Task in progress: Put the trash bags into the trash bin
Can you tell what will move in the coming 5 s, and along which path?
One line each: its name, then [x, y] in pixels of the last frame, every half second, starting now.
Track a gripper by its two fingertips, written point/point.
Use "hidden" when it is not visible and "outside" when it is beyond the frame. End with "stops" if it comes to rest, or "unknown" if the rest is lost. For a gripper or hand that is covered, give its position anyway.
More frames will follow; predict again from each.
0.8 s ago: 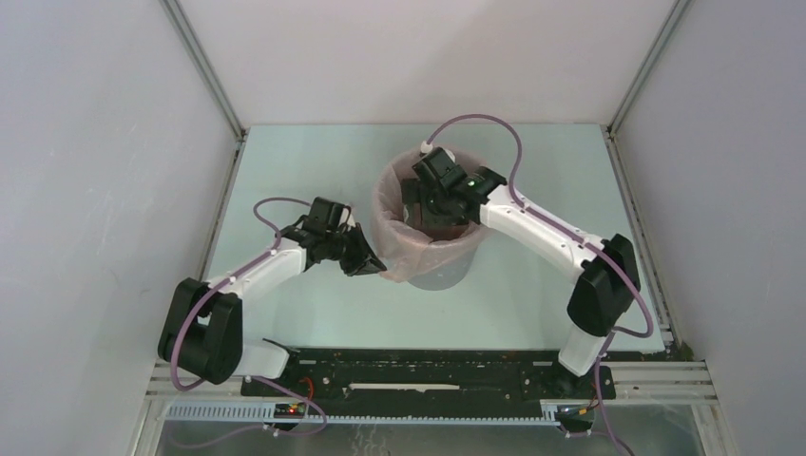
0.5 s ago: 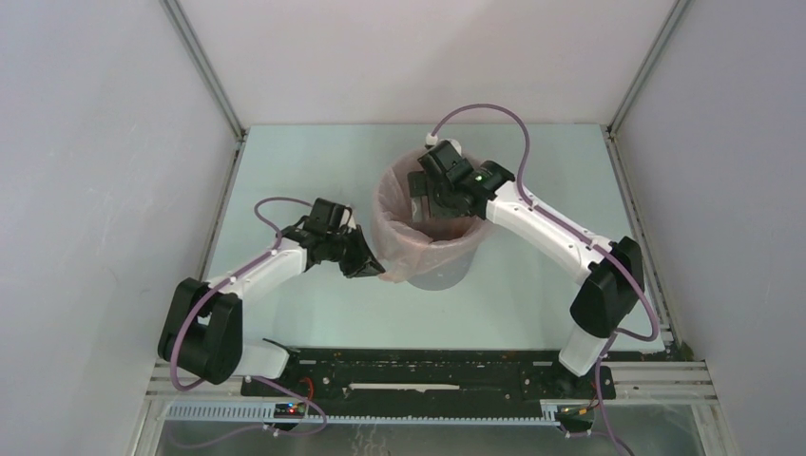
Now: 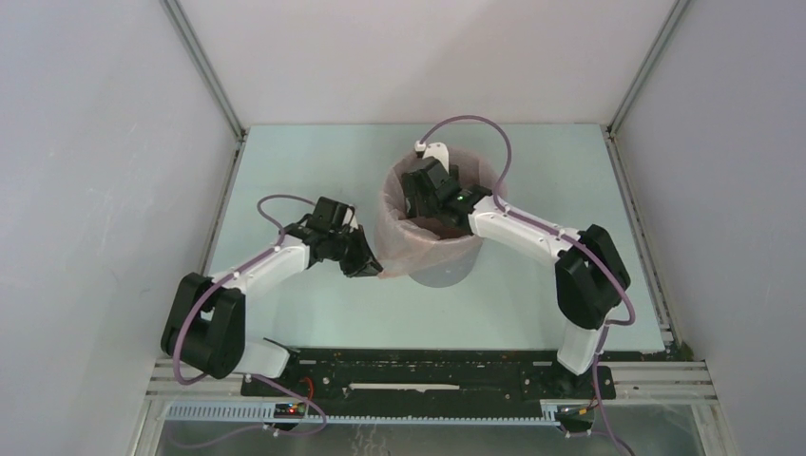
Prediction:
grey trash bin lined with pink bag: [440, 215] [438, 213] [439, 216] [439, 219] [440, 220] [441, 220] [442, 220] [444, 221] [508, 226] [530, 229] [530, 229]
robot's left gripper: [384, 272]/[384, 272] [385, 264]/[385, 264] [385, 267]/[385, 267] [379, 269]/[379, 269] [373, 271]/[380, 268] [363, 270]/[379, 265] [348, 265]/[369, 259] [376, 244]/[388, 230] [445, 246]/[454, 230] [444, 242]/[457, 226] [311, 190]/[333, 172]
robot's right gripper: [416, 203]/[444, 198] [422, 217]/[450, 212] [417, 243]/[443, 238] [414, 237]/[442, 231] [414, 209]/[444, 204] [426, 189]/[460, 184] [535, 161]/[567, 172] [542, 183]/[576, 197] [559, 208]/[592, 222] [552, 203]/[583, 215] [547, 177]/[573, 184]

